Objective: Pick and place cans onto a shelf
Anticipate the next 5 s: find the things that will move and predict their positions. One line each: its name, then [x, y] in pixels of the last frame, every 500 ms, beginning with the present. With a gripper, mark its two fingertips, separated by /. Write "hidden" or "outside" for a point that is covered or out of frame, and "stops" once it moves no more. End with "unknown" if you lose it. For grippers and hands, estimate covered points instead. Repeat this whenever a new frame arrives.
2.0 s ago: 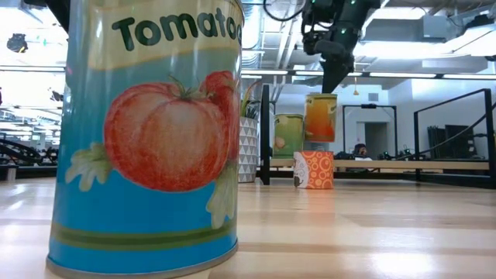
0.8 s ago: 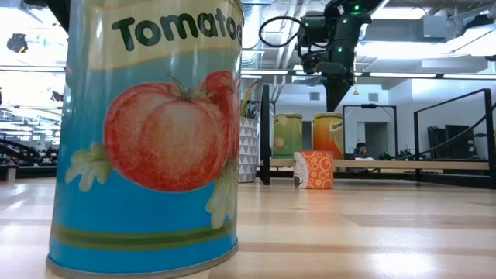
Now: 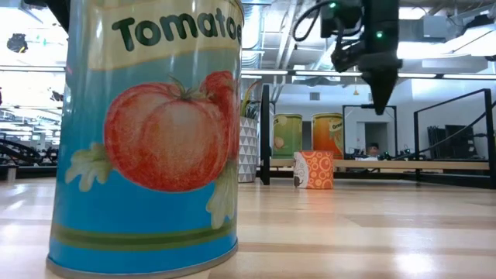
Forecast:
short light blue can: hidden hidden hidden hidden hidden hidden hidden hidden hidden [225, 181] [256, 181]
robot's left gripper: [146, 118]/[146, 118] [148, 116]/[148, 116] [148, 115]/[148, 115] [151, 114]/[151, 114] [151, 114]/[151, 114] [151, 114]/[151, 114] [151, 114]/[151, 114] [151, 114]/[151, 114] [144, 118]/[144, 118] [113, 182]/[113, 182] [125, 176]/[125, 176]
robot's right gripper: [382, 115]/[382, 115] [358, 127]/[359, 126] [341, 130]/[341, 130] [338, 129]/[339, 129] [341, 130]/[341, 129] [346, 104]/[346, 104] [342, 90]/[342, 90] [299, 36]/[299, 37] [302, 37]/[300, 40] [410, 33]/[405, 35] [428, 34]/[425, 34]

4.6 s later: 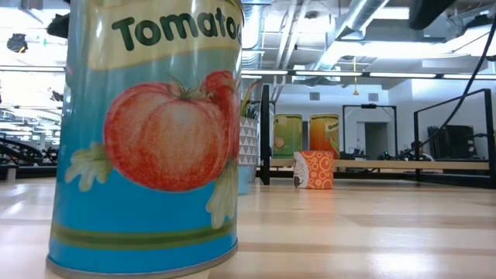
blue tomato can: [149, 129] [149, 129] [149, 129] [149, 129] [334, 132] [360, 133] [385, 139] [410, 145] [425, 149] stops
short light blue can: [225, 181] [264, 181] [303, 182] [311, 182] hidden [311, 182] stops
robot's left gripper: [140, 184]/[140, 184] [99, 181]/[99, 181] outside [20, 88]/[20, 88] [254, 100]/[254, 100] [306, 41]/[306, 41] [328, 53]/[328, 53] [397, 88]/[397, 88] [245, 126]/[245, 126] [179, 124]/[179, 124] [223, 176]/[223, 176]
robot's right gripper: [420, 29]/[415, 31] [416, 35]/[413, 36] [411, 34]/[409, 35] [420, 43]/[418, 43] [420, 44]/[417, 44] [450, 34]/[447, 34] [454, 30]/[451, 31] [457, 30]/[453, 30] [448, 21]/[445, 21] [368, 34]/[368, 33] [373, 40]/[373, 40]

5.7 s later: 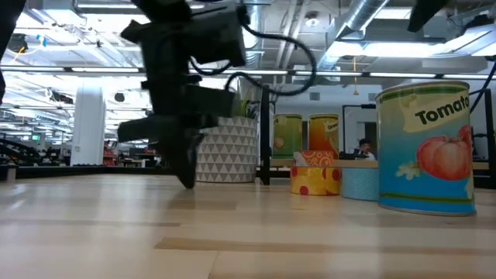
blue tomato can: [425, 149] [425, 149] [425, 149] [425, 149] [425, 149] [425, 149] [425, 149] [427, 137] [431, 107] [395, 96] [347, 114]
robot's left gripper: [187, 188]/[187, 188] [196, 162]/[196, 162] [229, 123]/[229, 123] [229, 123]/[229, 123] [229, 123]/[229, 123] [228, 125]/[228, 125] stops
robot's right gripper: [408, 33]/[408, 33] [384, 45]/[383, 47] [403, 45]/[396, 51] [409, 67]/[389, 80] [405, 96]/[389, 104] [405, 96]/[390, 104] [406, 107]/[393, 114] [400, 111]/[399, 112] [411, 76]/[410, 77] [376, 65]/[376, 66] [343, 91]/[343, 91]

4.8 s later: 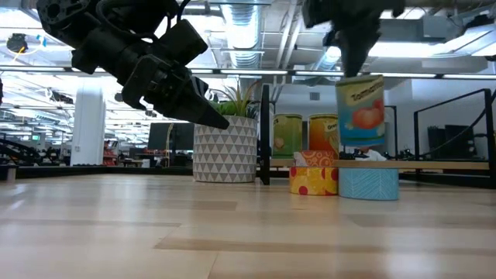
blue tomato can: [361, 111] [325, 119] [317, 124] [312, 128] [312, 130] [310, 133] [308, 134] [305, 134] stops
robot's right gripper: [353, 83]/[353, 83] [321, 95]/[321, 95] [313, 104]/[313, 104] [308, 103]/[308, 103] [308, 103]/[308, 103] [310, 105]/[310, 106] [312, 111]/[311, 112] [305, 111]/[304, 111] [300, 109]/[299, 109] [300, 109]/[300, 110] [350, 124]/[349, 124]

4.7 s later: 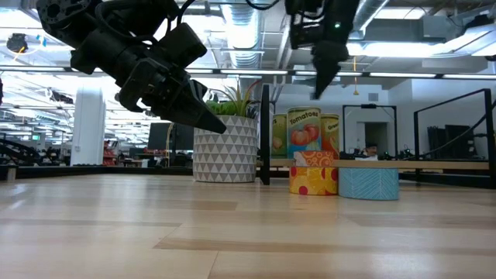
blue tomato can: [304, 133] [304, 133] [303, 133] [296, 133] [291, 133] stops
robot's right gripper: [316, 100]/[316, 100] [341, 135]/[341, 135] [322, 132]/[323, 132] [313, 129]/[313, 129] [321, 131]/[321, 131] [370, 123]/[370, 123] [358, 128]/[359, 128] [339, 137]/[339, 137] [333, 135]/[333, 135] [367, 139]/[367, 139] [332, 109]/[331, 110]

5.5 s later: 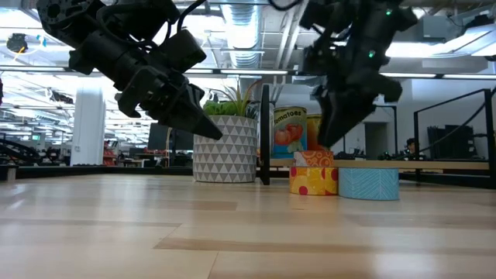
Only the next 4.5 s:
small orange circle-patterned can: [313, 170] [313, 170] [345, 134] [383, 118] [362, 141] [354, 149] stops
robot's right gripper: [326, 146]/[320, 145] [323, 170]/[319, 167] [350, 121]/[350, 121] [386, 107]/[386, 107] [357, 132]/[357, 132] [352, 142]/[352, 141] [352, 139]/[353, 139] [381, 117]/[381, 118] [391, 134]/[393, 132] [377, 141]/[380, 140]

